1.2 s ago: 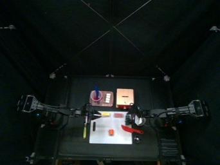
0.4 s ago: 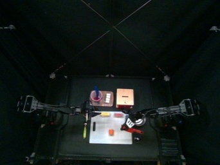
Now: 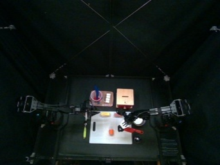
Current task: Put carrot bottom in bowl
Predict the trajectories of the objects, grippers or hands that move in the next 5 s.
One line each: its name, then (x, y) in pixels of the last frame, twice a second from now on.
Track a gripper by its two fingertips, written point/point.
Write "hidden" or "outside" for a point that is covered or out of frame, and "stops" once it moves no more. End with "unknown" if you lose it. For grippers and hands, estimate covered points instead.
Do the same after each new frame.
orange carrot piece: (111, 132) (111, 132) (111, 132) (111, 132) (111, 132) (111, 132) (112, 132) hidden hidden (139, 120) hidden
robot's right gripper: (119, 131)/(124, 127) (112, 131)/(119, 129) (108, 131)/(115, 130) (107, 131)/(114, 131) (108, 131)/(115, 130) (106, 132)/(114, 131) (108, 131)/(114, 130) (122, 124)/(128, 122) (134, 119)/(140, 118) (134, 118)/(139, 118) (132, 118)/(139, 117)

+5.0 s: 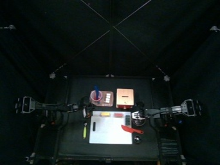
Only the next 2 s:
robot's right gripper: (132, 118)/(139, 117) (131, 117)/(137, 117) (129, 116)/(134, 114) (125, 119)/(126, 113) (124, 119)/(124, 112)

